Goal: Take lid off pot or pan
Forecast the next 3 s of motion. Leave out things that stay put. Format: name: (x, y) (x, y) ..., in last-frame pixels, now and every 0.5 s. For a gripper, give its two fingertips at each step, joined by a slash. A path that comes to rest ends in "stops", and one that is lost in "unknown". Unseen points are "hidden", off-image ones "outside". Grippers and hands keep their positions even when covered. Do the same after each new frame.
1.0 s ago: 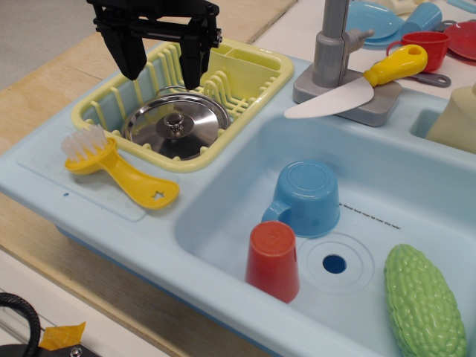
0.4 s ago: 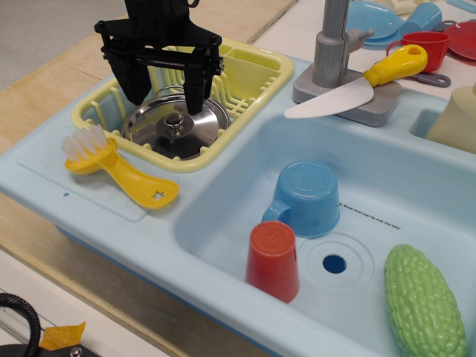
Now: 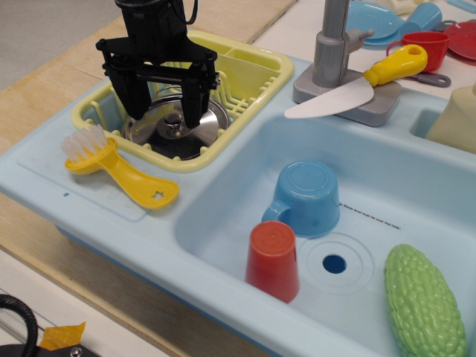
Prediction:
silver pot lid: (176, 127) (176, 127) (173, 126) (176, 99) (205, 51) (223, 43) (232, 48)
black robot gripper: (138, 118)/(193, 127) (152, 127)/(186, 131) (161, 132)/(178, 132) (165, 103)/(185, 104) (193, 54)/(213, 55) (212, 45)/(231, 46) (222, 50)/(239, 51)

